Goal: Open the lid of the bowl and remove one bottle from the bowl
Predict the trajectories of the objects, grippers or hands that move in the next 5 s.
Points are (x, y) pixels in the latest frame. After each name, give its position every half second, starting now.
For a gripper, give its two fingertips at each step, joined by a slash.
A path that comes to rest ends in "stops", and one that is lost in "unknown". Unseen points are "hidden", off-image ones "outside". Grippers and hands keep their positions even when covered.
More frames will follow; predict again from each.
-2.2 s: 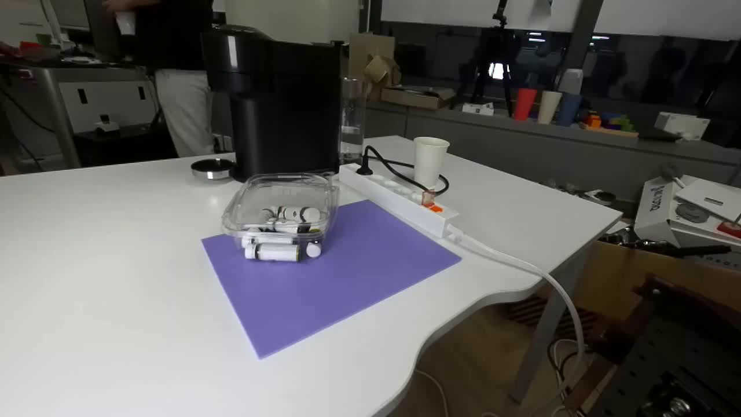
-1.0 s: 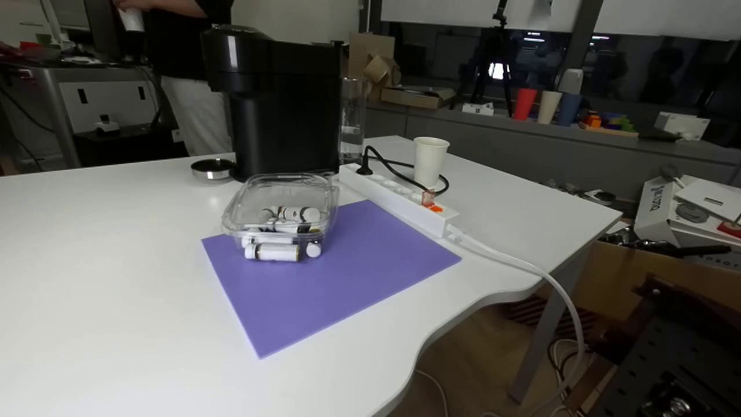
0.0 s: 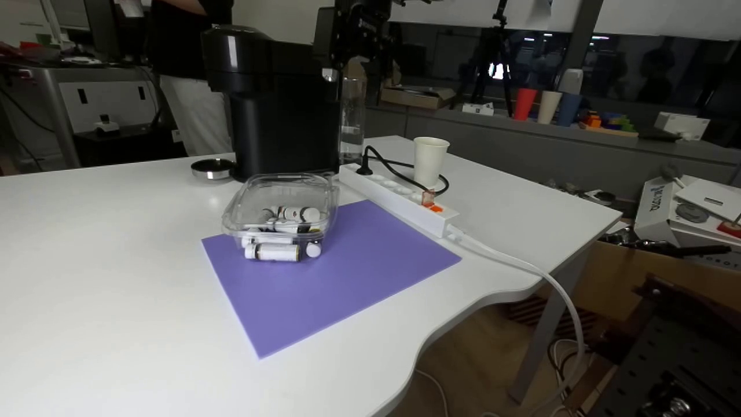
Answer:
clear plastic lid: (281, 202) (281, 202) (281, 202) (281, 202) (280, 199) (275, 191) (256, 175) (213, 169) (181, 167) (170, 198) (158, 228)
black robot gripper: (330, 98)/(373, 101) (335, 127)/(374, 125) (329, 163)/(365, 157) (317, 184)/(351, 176) (305, 181)/(341, 178) (291, 166)/(329, 172) (269, 138)/(310, 156) (218, 118)/(260, 140) (173, 117)/(212, 127) (216, 140)/(254, 134) (259, 163)/(296, 142)

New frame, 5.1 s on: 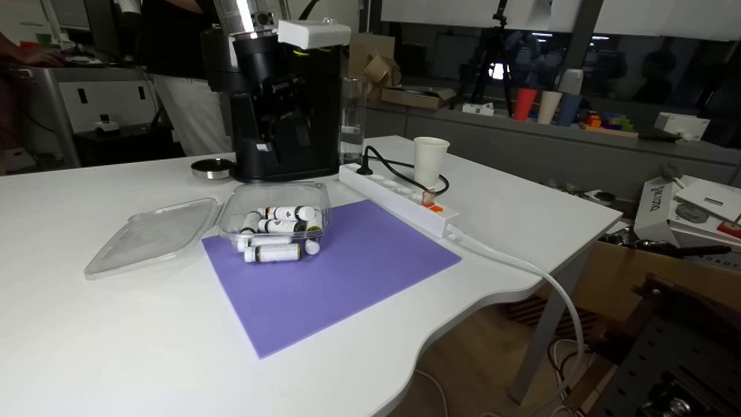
small white bottle: (294, 213) (294, 213) (294, 213) (294, 213) (294, 213) (293, 211) (300, 204) (331, 198) (362, 192) (374, 202) (375, 222)
black robot gripper: (271, 169)/(307, 144) (294, 199)/(337, 171) (288, 225)/(339, 199) (255, 217)/(303, 196) (271, 221)/(305, 204) (285, 220)/(305, 207) (298, 212)/(312, 202) (329, 207)/(343, 198) (360, 201)/(374, 194) (366, 202)/(390, 194) (354, 207)/(396, 196)

